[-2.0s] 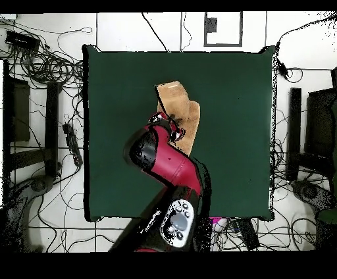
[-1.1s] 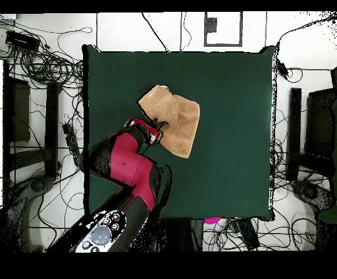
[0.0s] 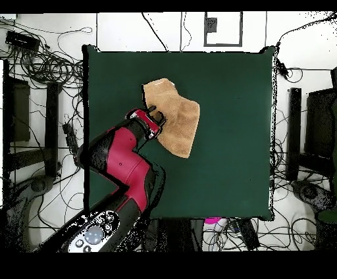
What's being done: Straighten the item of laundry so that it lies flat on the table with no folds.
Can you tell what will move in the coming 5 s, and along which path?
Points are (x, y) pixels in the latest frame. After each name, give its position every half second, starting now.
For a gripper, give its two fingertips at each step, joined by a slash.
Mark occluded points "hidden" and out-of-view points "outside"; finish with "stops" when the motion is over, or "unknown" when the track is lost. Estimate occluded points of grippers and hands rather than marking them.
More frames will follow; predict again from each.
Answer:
gripper: (157, 107)/(165, 115) (150, 113)/(157, 122) (150, 123)/(157, 133) (153, 119)/(160, 130) (180, 100)/(187, 111) (185, 111)/(191, 120) (167, 130)/(173, 139) (172, 139)/(178, 147) (184, 142)/(190, 150) (190, 136)/(195, 144) (190, 134)/(195, 143)

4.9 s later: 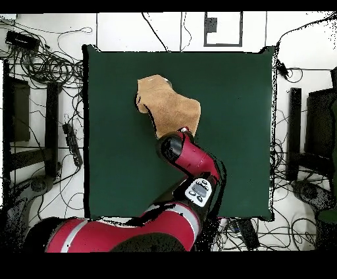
tan towel: (170, 115) (164, 115) (163, 115) (163, 115) (163, 115) (163, 115) (163, 115) (163, 115) (164, 115) (165, 116) (167, 116)
gripper: (191, 134)/(196, 143) (180, 140)/(185, 149) (167, 167)/(173, 175) (175, 158)/(181, 165) (172, 142)/(178, 150) (170, 137)/(177, 146) (174, 141)/(180, 149) (172, 147)/(177, 154) (173, 146)/(179, 153) (175, 145)/(181, 152) (196, 146)/(201, 153)

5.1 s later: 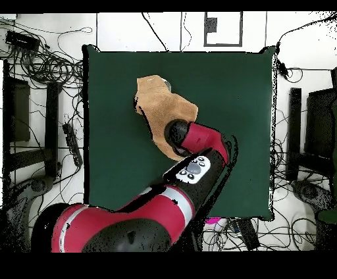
tan towel: (167, 116) (167, 116) (167, 116) (167, 116) (167, 117) (167, 117) (168, 118) (171, 121) (174, 125) (176, 128) (181, 132)
gripper: (205, 148)/(211, 155) (217, 159)/(222, 168) (197, 155)/(203, 164) (181, 145)/(188, 153) (168, 142)/(175, 150) (167, 150)/(174, 157) (174, 148)/(181, 154) (187, 151)/(193, 158) (196, 154)/(203, 161) (198, 154)/(205, 162) (206, 158)/(212, 165)

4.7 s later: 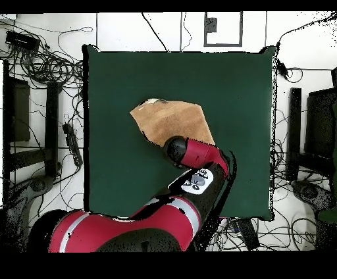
tan towel: (177, 128) (184, 134) (190, 139) (194, 142) (197, 144) (198, 146) stops
gripper: (200, 155)/(206, 163) (209, 159)/(216, 166) (217, 162)/(224, 169) (223, 163)/(230, 170) (227, 165)/(234, 172) (236, 170)/(243, 177) (235, 173)/(242, 181) (220, 165)/(226, 173) (204, 144)/(209, 153) (190, 148)/(196, 156) (183, 159)/(189, 167)

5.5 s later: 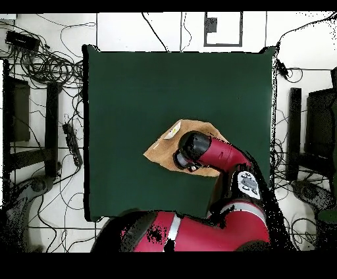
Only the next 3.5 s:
gripper: (183, 159)/(189, 167) (190, 170)/(196, 178) (216, 187)/(222, 196) (222, 181)/(228, 191) (213, 161)/(220, 170) (210, 132)/(218, 141) (221, 110)/(230, 120) (226, 97)/(235, 107)

